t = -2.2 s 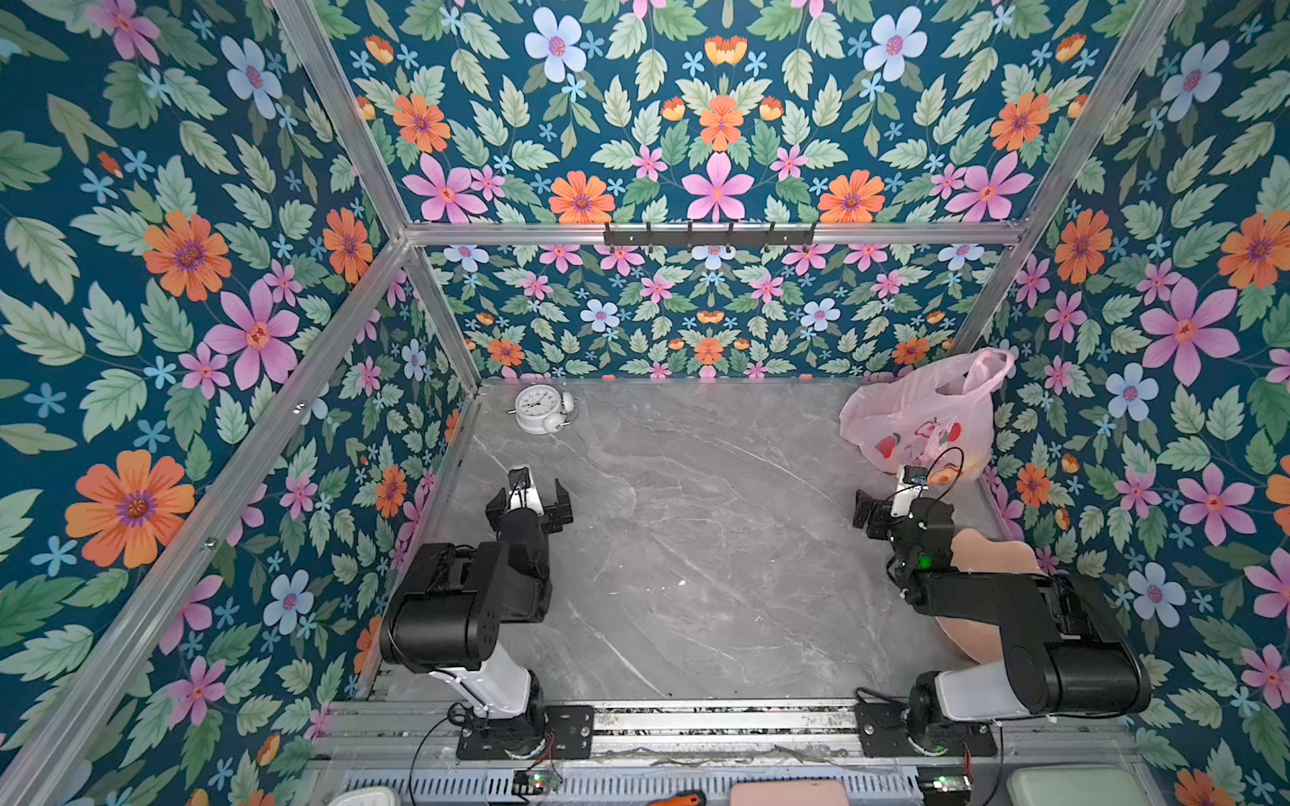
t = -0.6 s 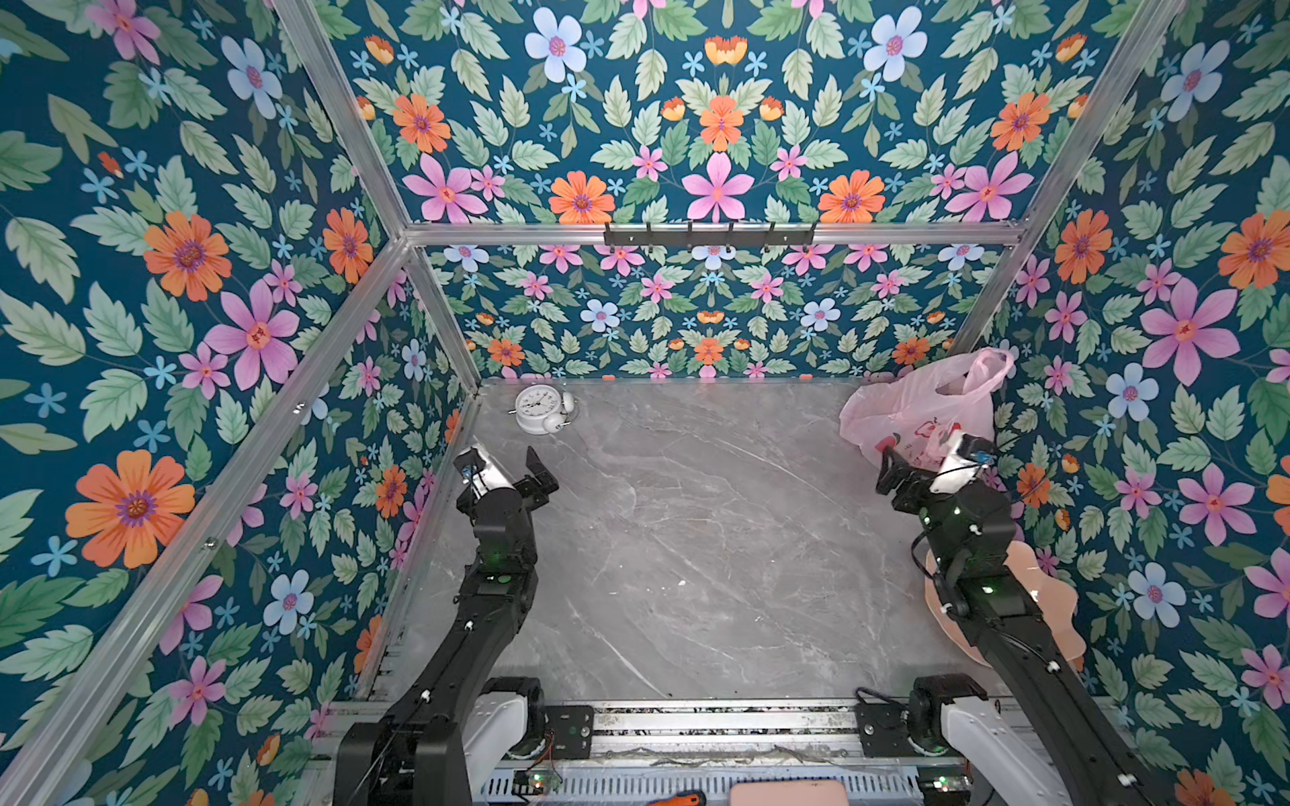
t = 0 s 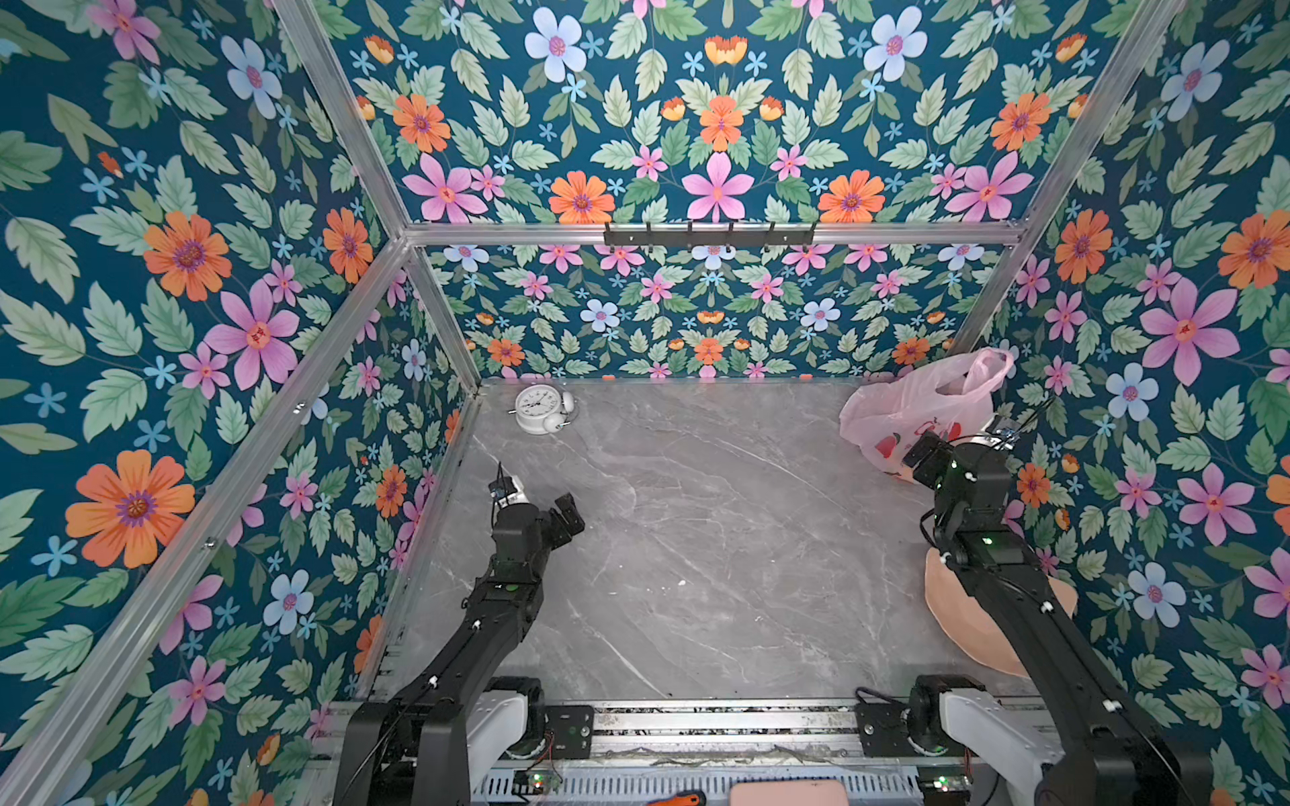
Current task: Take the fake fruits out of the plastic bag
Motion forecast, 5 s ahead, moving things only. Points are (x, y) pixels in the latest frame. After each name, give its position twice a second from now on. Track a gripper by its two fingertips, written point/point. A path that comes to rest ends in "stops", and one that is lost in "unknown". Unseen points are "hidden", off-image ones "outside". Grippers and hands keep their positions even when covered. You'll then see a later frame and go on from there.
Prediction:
pink plastic bag of fake fruits: (927, 417) (927, 417) (926, 417) (906, 416) (839, 438) (755, 463) (739, 473) (741, 480) stops
robot's left gripper: (526, 517)/(570, 496) (535, 509)/(579, 493) (538, 510)/(582, 495) (532, 507)/(575, 491) (528, 504)/(571, 484) (527, 507)/(571, 486) (532, 503)/(576, 482) (620, 433)/(674, 431) (689, 437)/(739, 449) (686, 443)/(717, 449) (693, 439)/(729, 447)
robot's right gripper: (928, 433)/(980, 461) (934, 395)/(983, 416) (963, 394)/(983, 404) (927, 393)/(928, 393) (818, 395)/(819, 395) (715, 439)/(716, 439) (713, 492)/(743, 479) (766, 517)/(807, 501) (786, 517)/(829, 505) (779, 514)/(823, 503) (773, 513)/(817, 502)

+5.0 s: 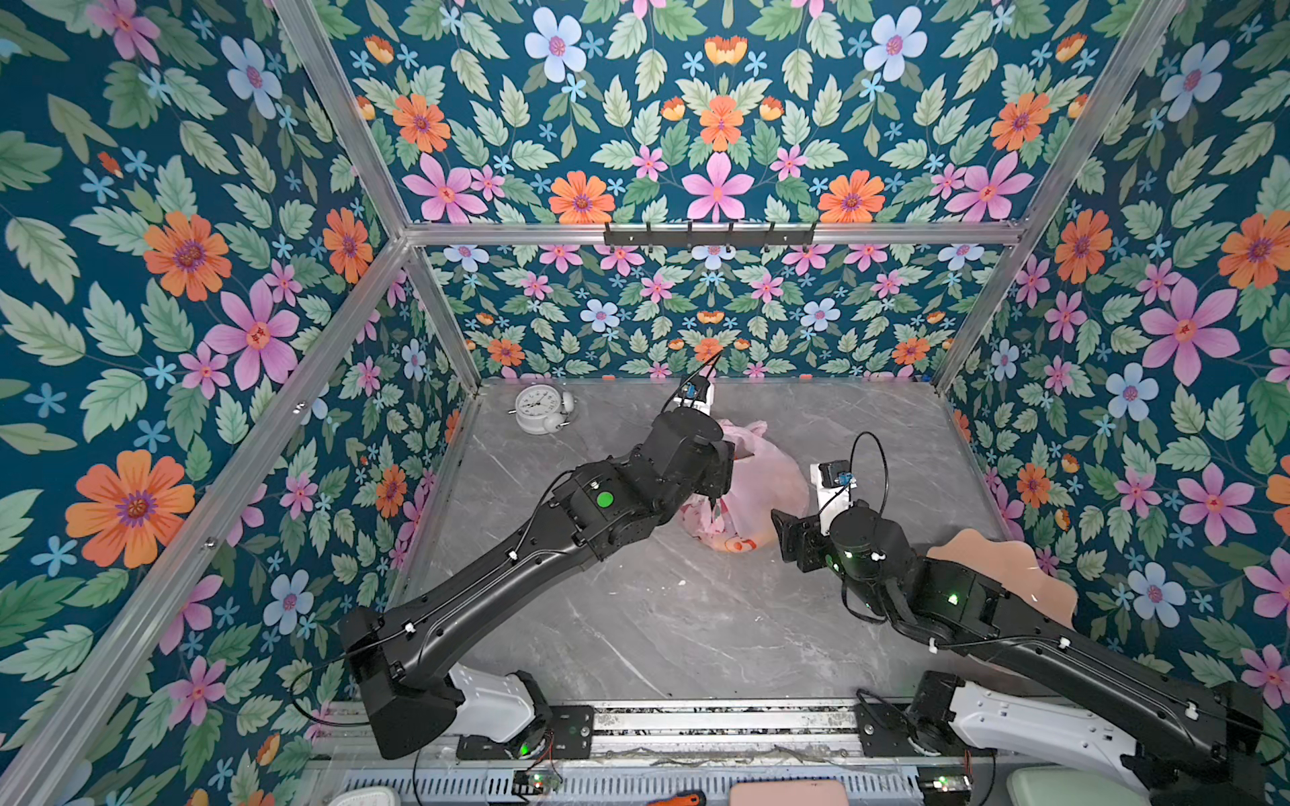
pink plastic bag of fake fruits: (742, 486) (734, 482) (731, 483) (728, 482) (725, 481) (722, 480) (722, 481) (727, 476) (733, 470) (710, 474) (698, 485)
robot's left gripper: (693, 440)/(732, 448) (671, 433)/(685, 434) (658, 433)/(678, 434) (660, 428)/(698, 432) (687, 416)/(710, 418) (694, 419)/(704, 419) (697, 421)/(703, 421) (698, 419)/(702, 419) (669, 385)/(670, 385) (613, 367)/(614, 367) (572, 505)/(572, 504)
robot's right gripper: (773, 513)/(817, 502) (739, 507)/(779, 489) (700, 477)/(739, 458) (704, 464)/(744, 448) (706, 467)/(745, 451) (708, 466)/(747, 450) (703, 462)/(743, 446) (727, 440)/(736, 437) (807, 431)/(809, 431) (800, 406)/(801, 406) (800, 497)/(801, 497)

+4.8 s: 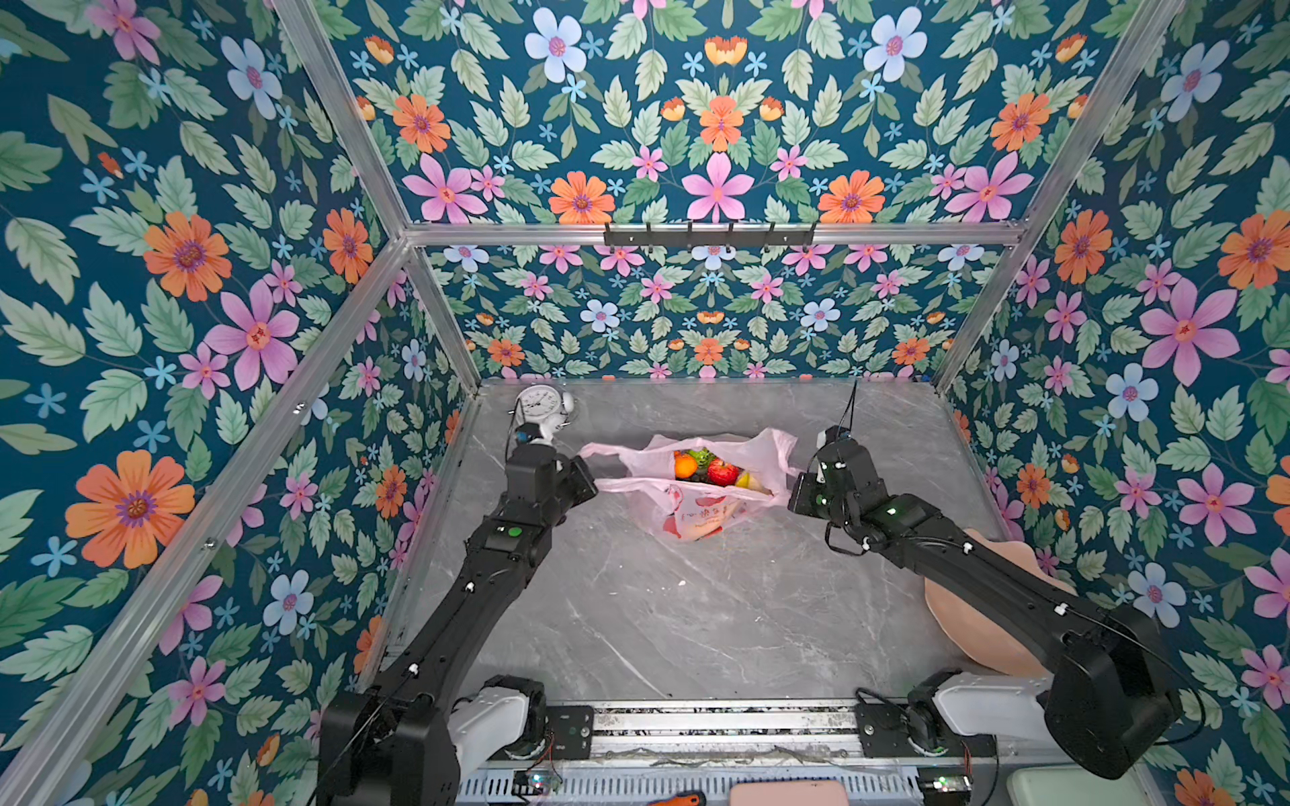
pink plastic bag of fake fruits: (695, 484) (699, 485) (700, 485) (703, 488) (705, 491) (712, 492) (719, 491) (723, 490) (708, 490) stops
robot's left gripper: (583, 466)/(584, 466) (601, 500)/(606, 497) (571, 468)/(612, 454) (653, 483)/(690, 480) (657, 495)/(701, 490) (656, 495)/(675, 491) (649, 490)/(650, 490) (661, 478)/(663, 478) (660, 476)/(662, 476) (656, 483)/(657, 483) (653, 492)/(654, 492)
robot's right gripper: (796, 486)/(797, 486) (801, 490)/(803, 491) (792, 495)/(794, 495) (788, 499)/(790, 499) (788, 498)/(790, 498) (802, 495)/(804, 496) (814, 488)/(815, 488) (826, 467)/(861, 471) (753, 478)/(784, 469) (743, 471)/(780, 460) (749, 469)/(787, 450)

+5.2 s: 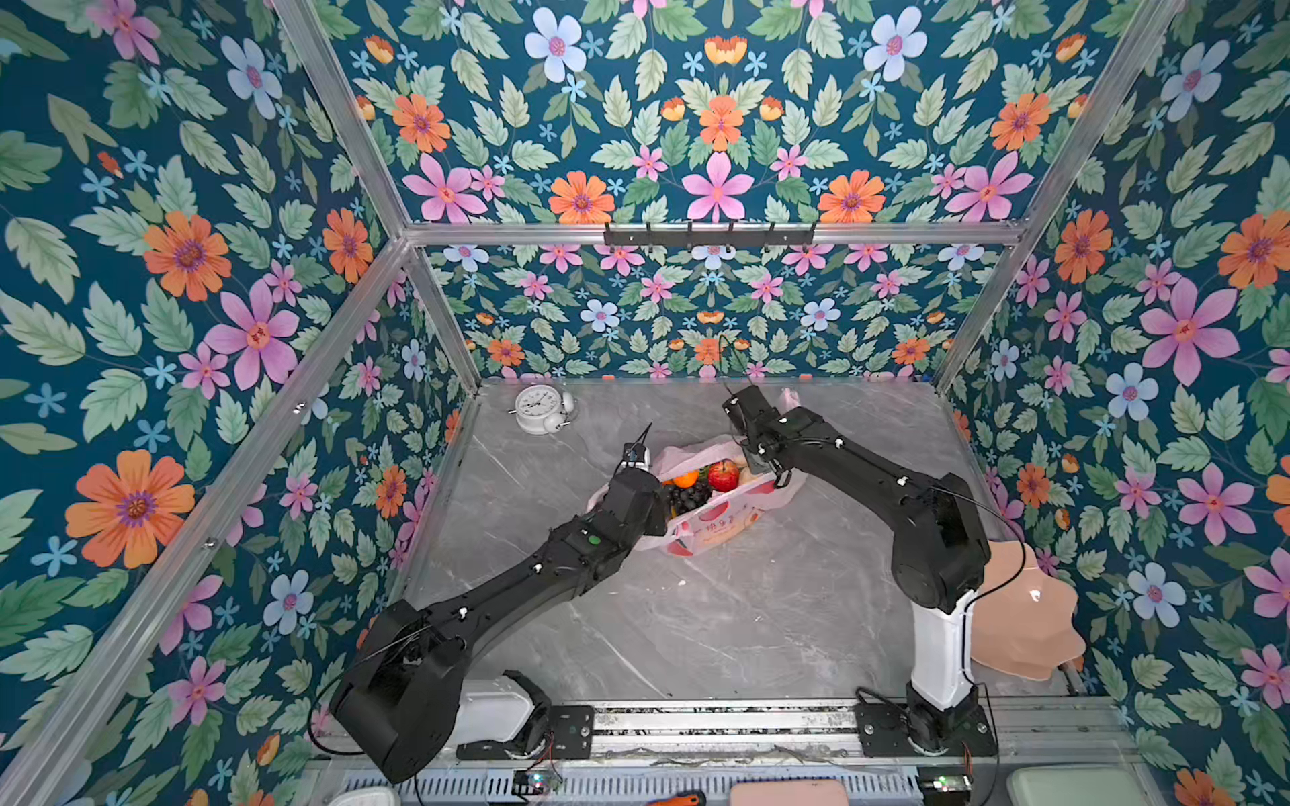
robot's left gripper: (649, 495)/(651, 495) (625, 479)/(626, 479) (638, 472)/(640, 472) (625, 470)/(627, 470) (626, 486)/(661, 481) (628, 527)/(664, 516) (627, 527)/(627, 527) (614, 520)/(615, 520) (636, 511)/(636, 511) stops
robot's right gripper: (773, 450)/(785, 445) (782, 450)/(784, 451) (788, 444)/(789, 444) (789, 452)/(790, 453) (784, 465)/(785, 465) (786, 474)/(788, 474) (794, 467)/(795, 468) (791, 435)/(792, 436) (778, 423)/(803, 433) (773, 446)/(807, 447) (756, 475)/(795, 469)

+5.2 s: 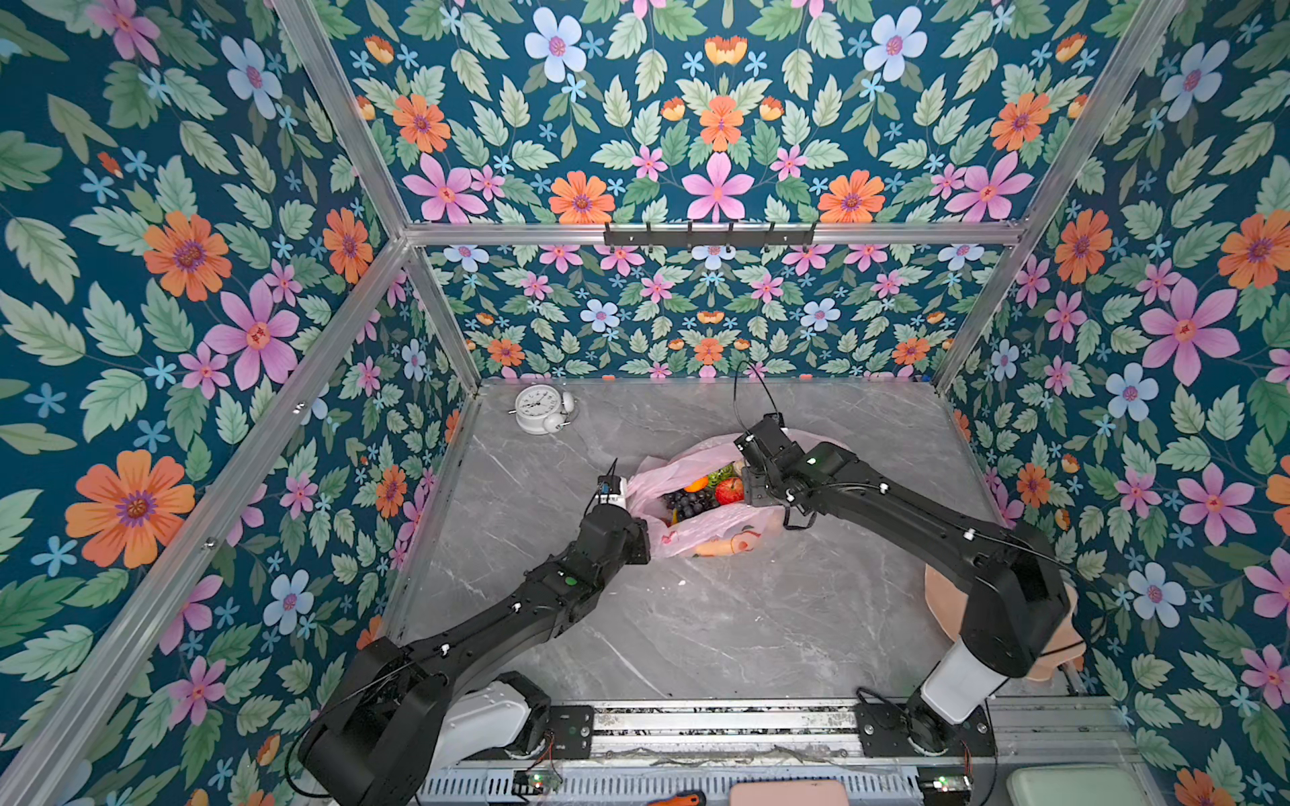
pink plastic bag of fake fruits: (718, 496) (718, 502) (718, 500) (719, 498) (720, 496) (713, 502) (697, 500) (699, 504) (694, 507) (698, 503) (685, 490)
robot's left gripper: (639, 522)/(640, 522) (629, 527)/(630, 527) (606, 512)/(607, 512) (588, 525)/(627, 522) (611, 491)/(652, 506) (601, 491)/(605, 491) (600, 498)/(601, 497) (613, 505)/(614, 505) (610, 514)/(611, 514) (617, 510)/(618, 510) (620, 510)/(621, 510)
robot's right gripper: (755, 485)/(796, 480) (784, 488)/(792, 488) (786, 476)/(788, 477) (786, 480)/(788, 480) (787, 479)/(788, 479) (791, 483)/(792, 483) (788, 480)/(789, 480) (774, 486)/(811, 494) (776, 502)/(780, 503) (782, 505)/(784, 505) (756, 483)/(758, 483)

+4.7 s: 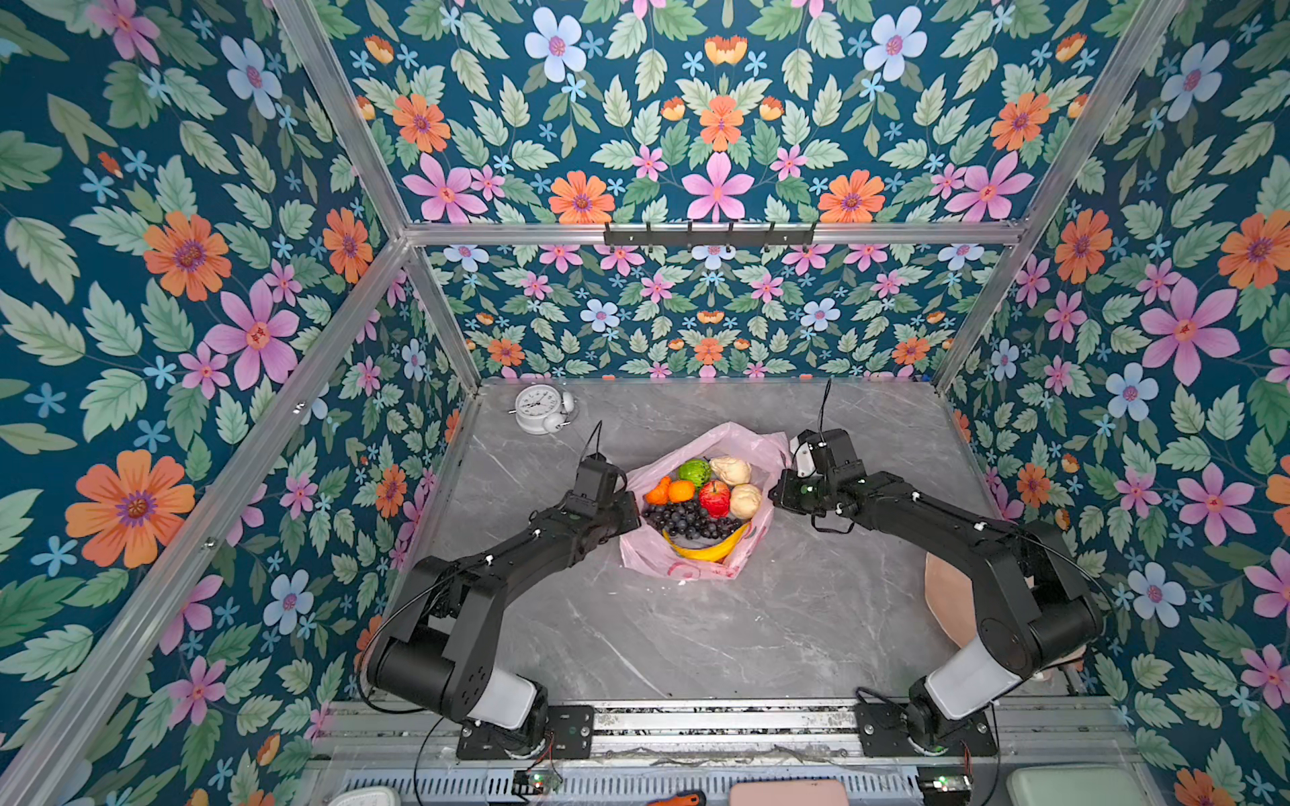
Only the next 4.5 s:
pink plastic bag of fake fruits: (699, 502) (673, 480) (649, 484) (654, 489) stops
peach scalloped bowl: (1002, 602) (1002, 602) (1002, 602) (1002, 602) (1002, 602) (1002, 602) (1001, 602) (998, 601) (973, 597) (902, 587)
robot's left gripper: (630, 511)/(630, 511) (598, 488)/(599, 488) (575, 500)/(576, 500) (584, 502)/(584, 502) stops
robot's right gripper: (770, 494)/(772, 494) (732, 465)/(733, 465) (722, 473)/(724, 473) (725, 475)/(752, 478) (820, 488)/(861, 498) (908, 545)/(947, 563) (917, 559)/(943, 570) (925, 568)/(935, 572) (912, 568)/(917, 569) (833, 564)/(838, 564)

